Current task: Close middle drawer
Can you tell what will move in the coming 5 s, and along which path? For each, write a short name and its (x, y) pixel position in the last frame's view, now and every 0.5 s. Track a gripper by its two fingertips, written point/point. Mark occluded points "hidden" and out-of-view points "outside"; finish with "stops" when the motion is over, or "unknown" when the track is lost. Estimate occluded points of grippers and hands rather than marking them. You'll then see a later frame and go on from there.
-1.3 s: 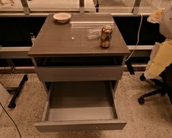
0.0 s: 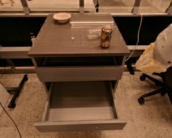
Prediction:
gray drawer: (81, 106) (81, 106) (81, 106) (81, 106) (81, 106) (81, 106) (81, 106) (81, 106) (81, 106) (81, 102) (81, 100)
robot gripper: (137, 64)/(137, 68) (136, 73)/(135, 77) (131, 82)/(130, 87) (123, 94)/(122, 99) (119, 104)/(118, 108) (117, 111)/(116, 114) (115, 120)/(114, 123) (113, 127)/(112, 129) (111, 129)/(110, 131) (110, 127)/(109, 130) (107, 124)/(106, 126)

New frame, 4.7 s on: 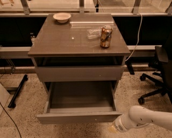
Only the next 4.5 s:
gray drawer: (81, 100) (81, 100) (81, 98) (81, 94) (81, 91) (81, 89) (81, 87) (81, 85) (81, 84) (81, 83)
robot gripper: (109, 127)/(108, 129) (106, 122)/(105, 125) (104, 119)/(103, 121) (101, 115)/(101, 117) (99, 111)/(98, 113) (96, 106)/(96, 107) (94, 101)/(94, 103) (94, 98)/(93, 100) (93, 95)/(92, 98) (94, 93)/(89, 102)

